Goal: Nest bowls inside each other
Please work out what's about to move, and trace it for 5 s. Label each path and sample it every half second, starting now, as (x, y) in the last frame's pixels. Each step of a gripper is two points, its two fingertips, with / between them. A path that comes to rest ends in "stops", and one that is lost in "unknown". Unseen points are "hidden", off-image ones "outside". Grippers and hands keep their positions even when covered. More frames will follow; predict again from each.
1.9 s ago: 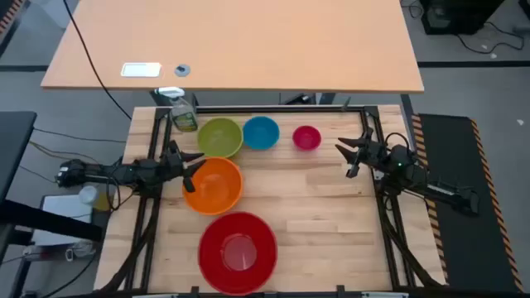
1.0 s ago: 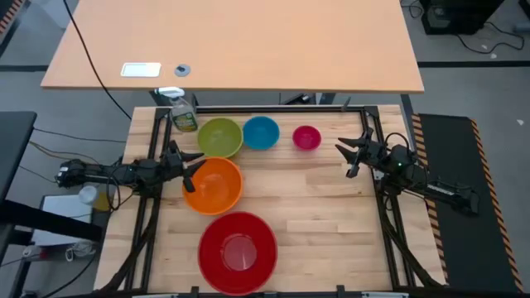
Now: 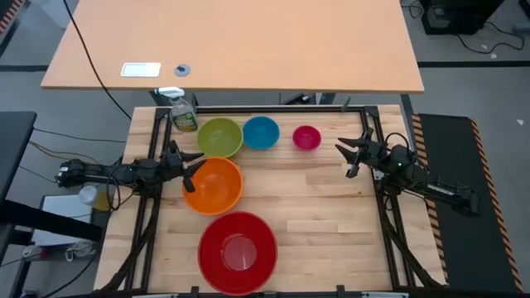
robot's left gripper: (204, 155)/(206, 160) (201, 149)/(203, 154) (198, 146)/(199, 150) (180, 133)/(178, 135) (175, 128)/(172, 129) (175, 130)/(172, 132) (190, 136)/(193, 140) (202, 153)/(207, 158) (200, 157)/(206, 162) stops
robot's right gripper: (335, 145)/(338, 138) (335, 145)/(338, 138) (335, 144)/(338, 138) (345, 133)/(345, 129) (316, 129)/(316, 124) (296, 118)/(297, 114) (270, 142)/(273, 139) (250, 159)/(254, 156) (242, 179)/(248, 173) (236, 177)/(245, 171) (240, 175)/(246, 172)

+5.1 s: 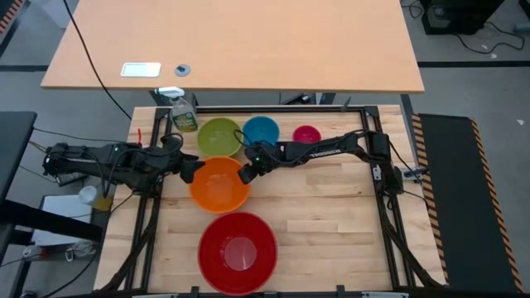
orange bowl: (219, 185) (224, 185) (224, 180) (224, 184) (239, 243) (240, 256) (239, 256) (240, 256) (243, 252) stops
robot's right gripper: (242, 174)/(247, 171) (245, 170)/(246, 170) (243, 165)/(244, 165) (239, 164)/(239, 163) (244, 212)/(244, 211) (241, 223)/(242, 221) (245, 222)/(246, 221) (245, 225)/(245, 222) (246, 228)/(248, 216) (250, 210)/(254, 193) (253, 174)/(257, 159)

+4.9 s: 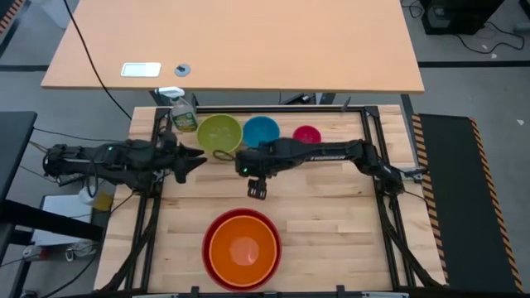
green bowl: (219, 134) (219, 134) (219, 134) (219, 134) (219, 134) (218, 135) (215, 135) (210, 139) (217, 143) (224, 160) (229, 185)
robot's left gripper: (204, 152)/(207, 159) (206, 159)/(213, 163) (200, 163)/(207, 170) (207, 154)/(209, 165) (217, 151)/(217, 162) (217, 154)/(217, 162) (218, 156)/(218, 159) (217, 159)/(217, 159) (222, 163)/(222, 163) (220, 187)/(220, 187) (222, 215)/(222, 215)
robot's right gripper: (252, 182)/(256, 167) (261, 149)/(266, 136) (268, 155)/(273, 143) (268, 160)/(272, 148) (268, 164)/(271, 151) (268, 170)/(271, 157) (268, 166)/(272, 153) (270, 161)/(274, 148) (275, 151)/(281, 139) (281, 135)/(289, 126) (276, 140)/(286, 134)

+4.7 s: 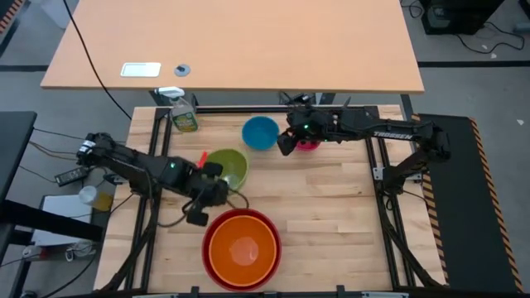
green bowl: (225, 171) (231, 195) (236, 219) (242, 243) (245, 248) stops
robot's left gripper: (218, 198)/(218, 199) (226, 222)/(226, 222) (223, 248)/(223, 248) (224, 260)/(223, 260) (227, 262)/(227, 263) (233, 262)/(225, 270) (234, 252)/(225, 265) (237, 222)/(233, 233) (241, 186)/(241, 197) (244, 170)/(243, 179) (246, 137)/(246, 146)
robot's right gripper: (277, 138)/(287, 131) (279, 143)/(288, 137) (290, 160)/(300, 152) (290, 169)/(300, 161) (286, 173)/(296, 164) (287, 176)/(296, 166) (287, 176)/(295, 166) (297, 178)/(305, 166) (290, 171)/(298, 160) (285, 164)/(292, 157) (285, 156)/(292, 150)

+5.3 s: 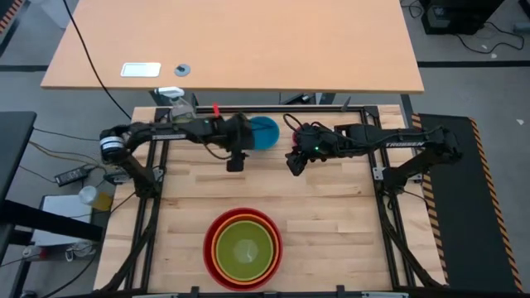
blue bowl: (261, 132) (261, 132) (261, 132) (260, 133) (258, 135) (257, 135) (255, 133) (246, 144) (244, 174) (241, 210) (245, 239)
robot's left gripper: (250, 147)/(249, 155) (256, 143)/(255, 151) (250, 144)/(248, 154) (255, 146)/(251, 157) (253, 151)/(251, 157) (252, 153)/(252, 153) (253, 148)/(253, 149) (239, 161)/(239, 161) (237, 193)/(237, 194) (219, 232)/(218, 233) (227, 262)/(227, 263)

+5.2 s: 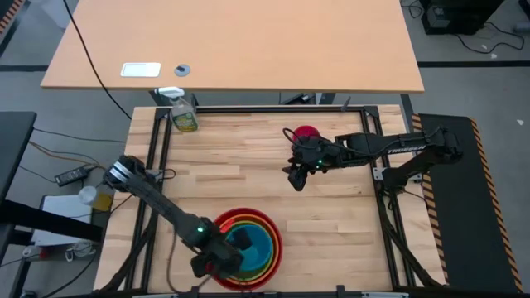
small pink bowl: (306, 138) (306, 138) (306, 138) (306, 138) (306, 138) (306, 138) (306, 138) (305, 139) (301, 143) (297, 153) (291, 167)
robot's left gripper: (231, 260)/(231, 260) (240, 253)/(235, 260) (238, 253)/(233, 270) (233, 257)/(231, 274) (228, 227)/(229, 240) (215, 190)/(216, 201) (203, 184)/(204, 195) (201, 184)/(201, 195) (206, 187)/(207, 197) (207, 183)/(210, 192) (213, 177)/(217, 185)
robot's right gripper: (283, 169)/(288, 161) (282, 176)/(287, 167) (287, 177)/(292, 169) (295, 169)/(301, 161) (303, 154)/(311, 148) (311, 138)/(322, 138) (314, 137)/(324, 137) (308, 145)/(315, 144) (308, 144)/(309, 144) (302, 151)/(303, 151) (290, 166)/(291, 165)

